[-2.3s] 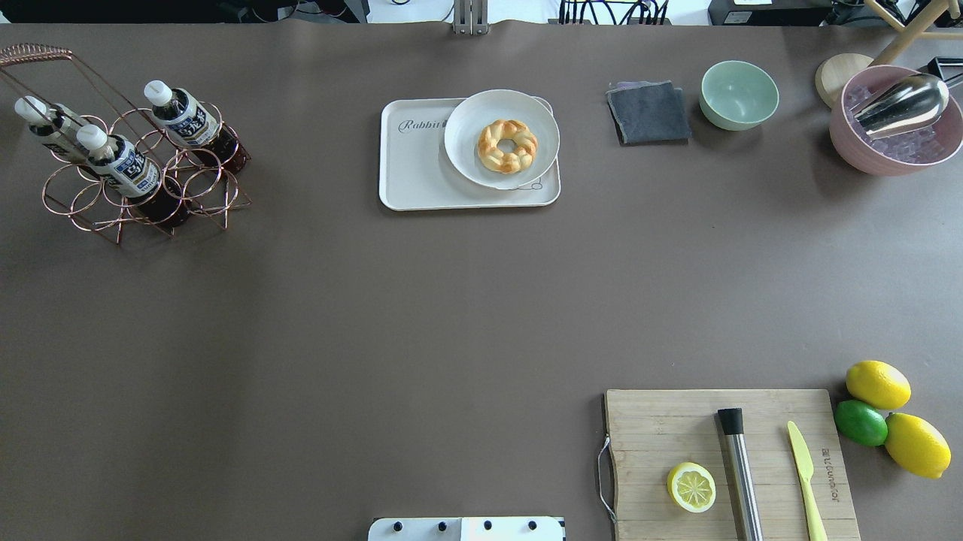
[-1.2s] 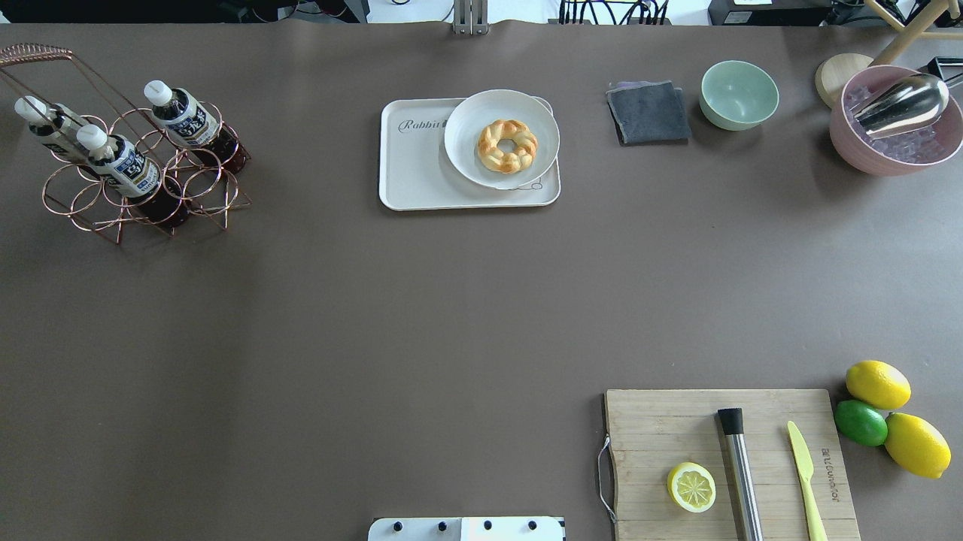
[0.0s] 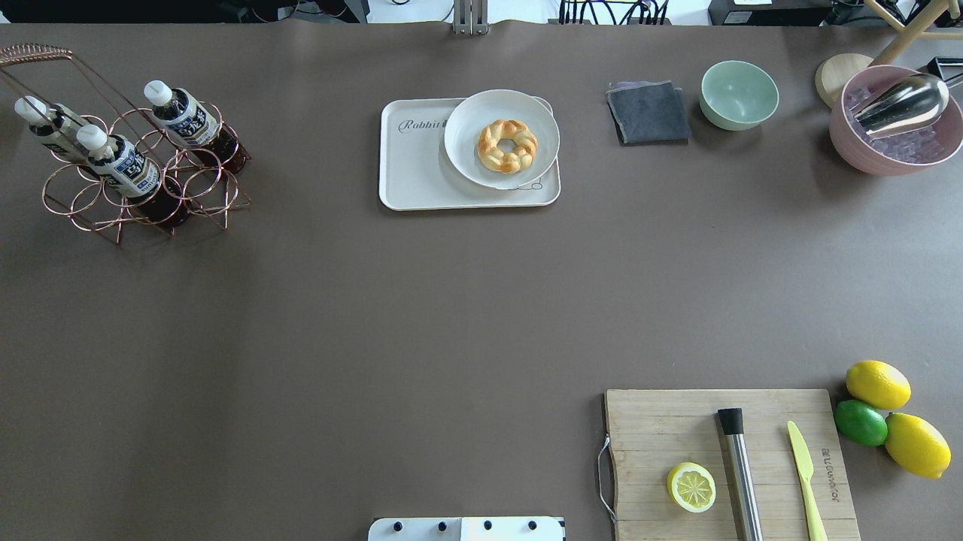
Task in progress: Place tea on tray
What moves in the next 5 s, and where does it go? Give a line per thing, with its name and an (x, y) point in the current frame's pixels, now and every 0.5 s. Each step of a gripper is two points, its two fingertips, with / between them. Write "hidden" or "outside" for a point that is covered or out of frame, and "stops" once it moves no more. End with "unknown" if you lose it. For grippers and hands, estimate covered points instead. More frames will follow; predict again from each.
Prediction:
robot's left gripper: outside outside outside outside outside (29, 149)/(93, 153) (61, 142)/(122, 146) (67, 144)/(124, 147) (80, 143)/(123, 145) stops

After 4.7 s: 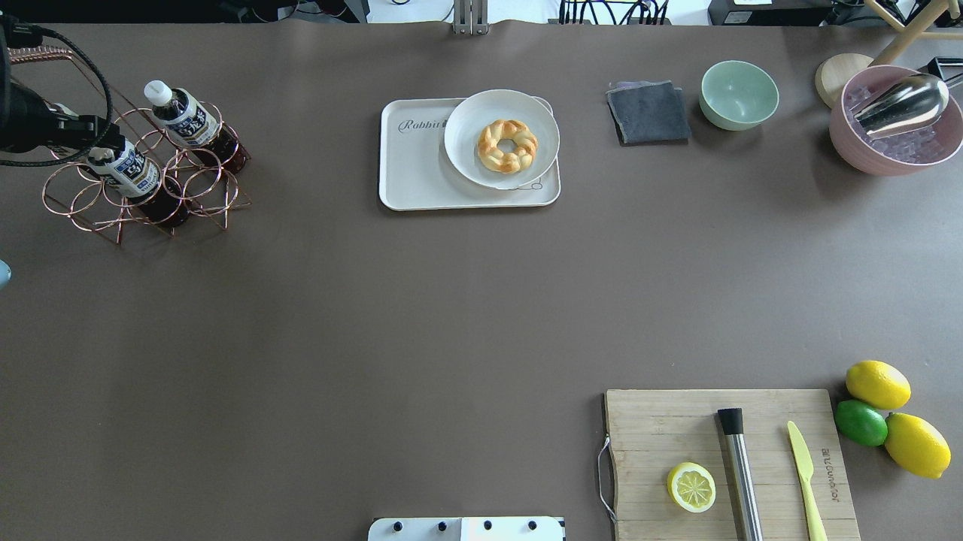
dark tea bottle with white cap: (137, 176) (137, 176) (132, 170) (134, 165) (165, 179) (250, 189) (368, 217) (427, 268) (450, 301) stops
robot's left gripper: (82, 141)/(122, 143) (86, 138)/(121, 140) (87, 132)/(109, 133) (50, 100)/(74, 99) (25, 102)/(54, 101) (222, 142)/(251, 139) (332, 154)/(359, 151) (408, 231)/(433, 229) (429, 257)/(453, 256) (431, 265)/(458, 264) (408, 258)/(472, 258)

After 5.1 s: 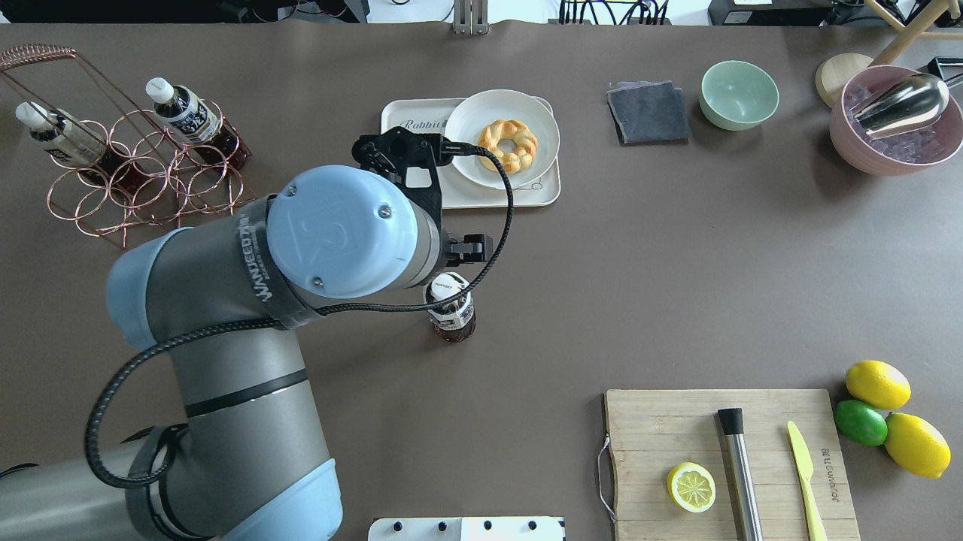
dark tea bottle with white cap: (451, 305) (451, 305) (451, 305) (451, 305) (451, 305) (451, 305) (451, 305) (450, 305) (446, 283) (417, 195) (390, 116)
robot's left gripper: (401, 254)/(469, 254) (319, 223)/(390, 226) (225, 188)/(294, 199) (162, 176)/(230, 188) (117, 176)/(183, 191) (105, 175)/(170, 189) (104, 174)/(170, 188) (104, 174)/(170, 188) (103, 174)/(169, 187) (40, 173)/(110, 184) outside
robot's right gripper: outside (873, 203)/(931, 207) (626, 248)/(698, 260) (459, 258)/(533, 266) (412, 279)/(481, 277) (406, 277)/(469, 272) (413, 283)/(467, 278) (421, 291)/(460, 287) (427, 274)/(453, 271) (405, 172)/(430, 172) (365, 83)/(389, 84)

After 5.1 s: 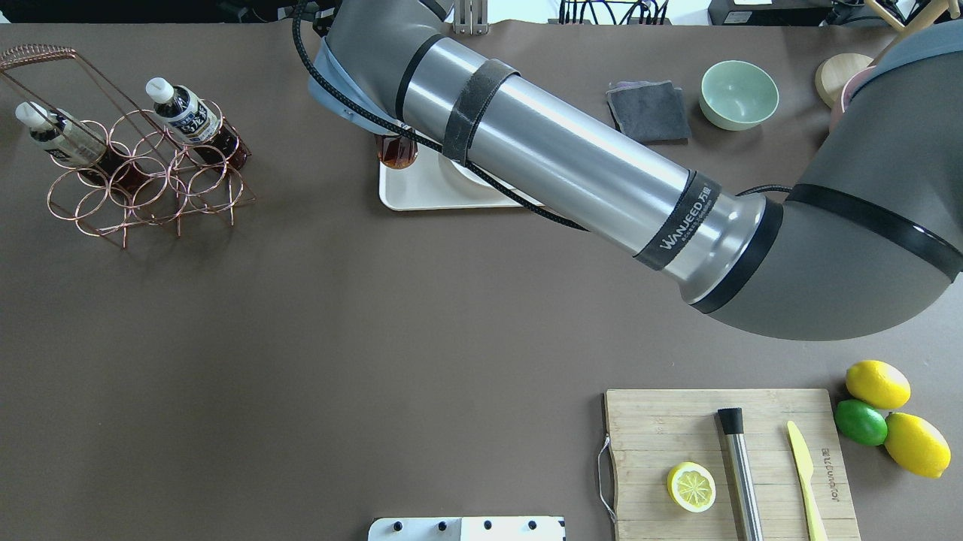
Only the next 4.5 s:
dark tea bottle with white cap: (388, 111) (397, 113) (406, 116) stops
robot's right gripper: (366, 81)/(390, 83) (375, 81)/(397, 82) (386, 85)/(408, 86) (377, 82)/(417, 83) (390, 43)/(455, 43) (556, 67)/(618, 59) (791, 124)/(846, 107) outside outside outside

